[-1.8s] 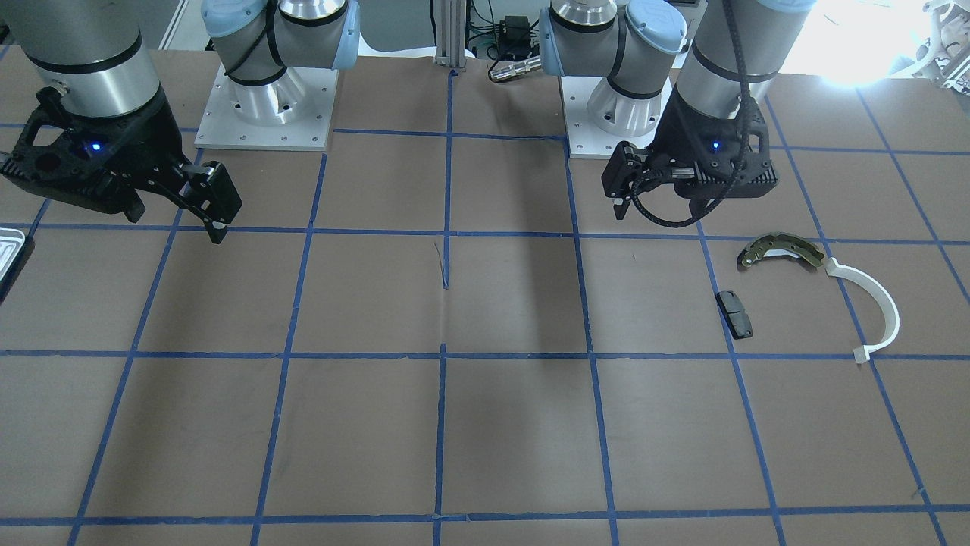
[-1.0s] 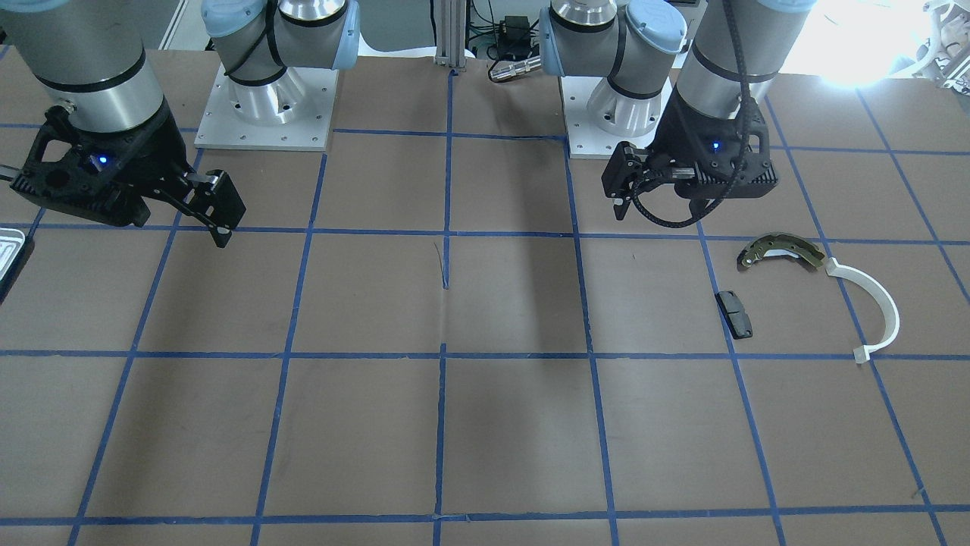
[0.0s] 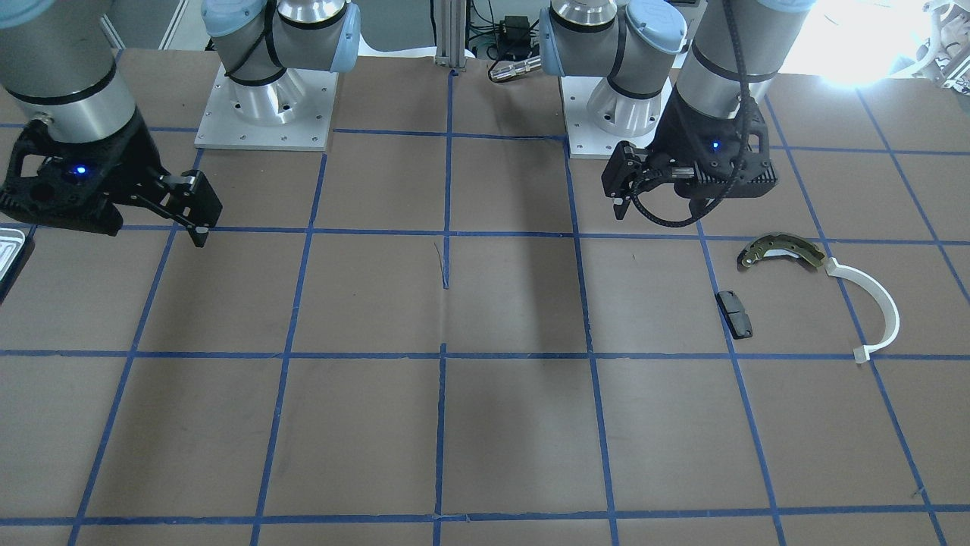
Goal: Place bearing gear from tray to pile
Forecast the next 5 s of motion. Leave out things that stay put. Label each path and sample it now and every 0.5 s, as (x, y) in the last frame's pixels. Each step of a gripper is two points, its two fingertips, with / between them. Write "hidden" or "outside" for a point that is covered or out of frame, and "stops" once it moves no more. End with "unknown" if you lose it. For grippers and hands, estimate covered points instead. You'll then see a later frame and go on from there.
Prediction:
robot's right gripper: (195, 241)/(115, 230) (15, 216)/outside outside outside outside outside outside outside outside outside (167, 227)/(154, 226)

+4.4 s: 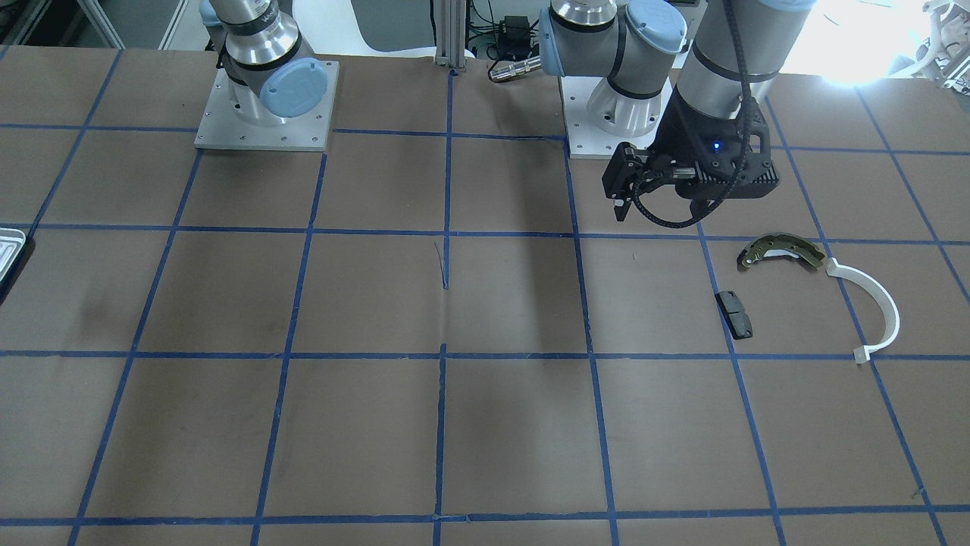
robot's left gripper: (690, 215)/(621, 217) (690, 215)/(621, 217) (690, 215)/(621, 217) (692, 215)/(623, 217) (692, 213)/(623, 215) (692, 225)/(624, 228) (653, 255)/(586, 252) (528, 281)/(465, 280) (454, 307)/(397, 309) (447, 326)/(393, 331) (448, 339)/(399, 343)
robot's right gripper: outside (124, 222)/(110, 222) (287, 251)/(275, 248) (410, 297)/(400, 292) (445, 323)/(433, 316) (392, 324)/(340, 307) (250, 290)/(179, 286) (73, 236)/outside outside outside outside

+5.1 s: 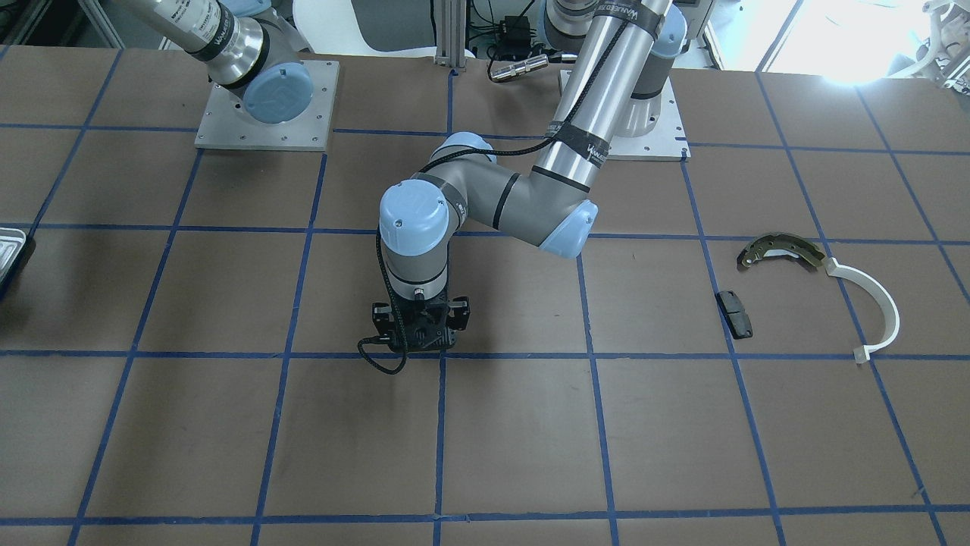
robot's left gripper: (445, 340)/(402, 344) (433, 342)/(415, 343) (450, 345)/(436, 346) (587, 366)/(572, 366) (740, 372)/(725, 371) (806, 333)/(792, 332) (813, 336)/(797, 334) (827, 336)/(776, 330) (768, 341)/(712, 336) (620, 339)/(564, 343) (490, 318)/(437, 329)
robot's right gripper: outside outside outside (97, 196)/(86, 196) (253, 221)/(243, 218) (388, 286)/(379, 281) (451, 319)/(442, 313) (450, 331)/(423, 316) (358, 315)/(301, 298) (215, 236)/(137, 219) (202, 211)/(119, 193)

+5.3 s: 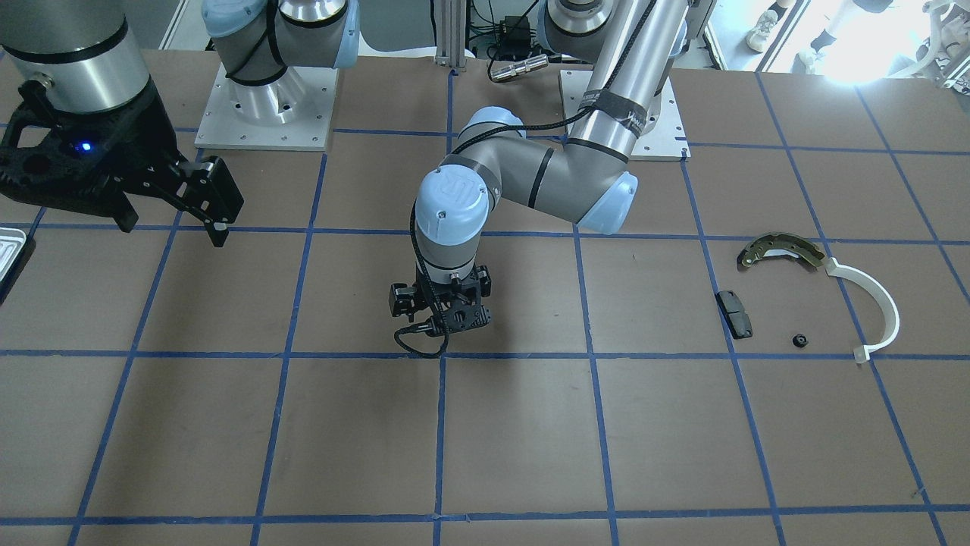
robot's left gripper: (465, 308)/(413, 320) (456, 316)/(405, 327) (452, 321)/(406, 333) (440, 324)/(421, 329) (455, 330)/(442, 333) (574, 356)/(560, 357) (687, 350)/(672, 349) (749, 323)/(736, 323) (792, 322)/(779, 322) (793, 326)/(776, 326) (833, 326)/(780, 326)
robot's right gripper: (218, 238)/(135, 224) (234, 261)/(152, 249) stops

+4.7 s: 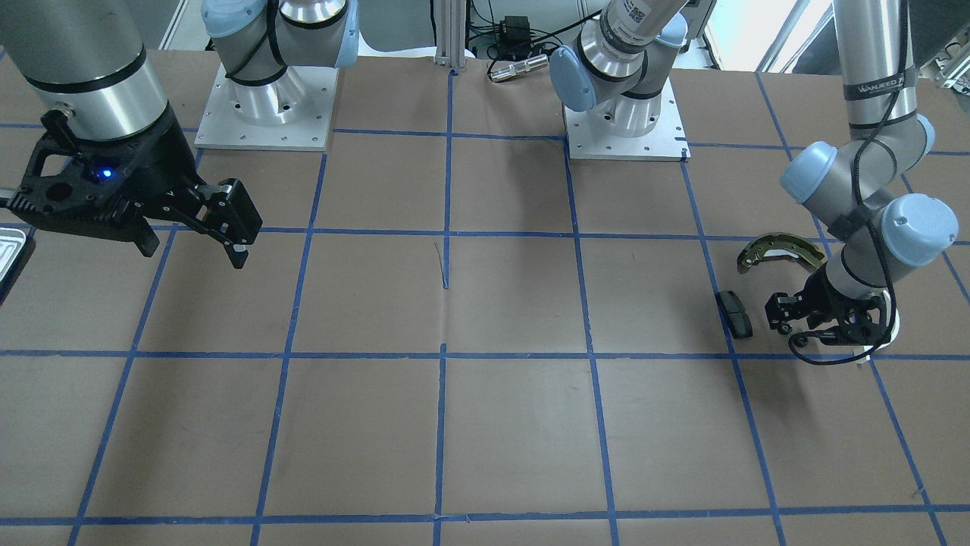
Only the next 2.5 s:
robot's left gripper: (804, 326)/(775, 327) (836, 328)/(780, 327) (798, 290)/(732, 294) (708, 211)/(636, 218) (679, 217)/(607, 220) (710, 202)/(637, 204)

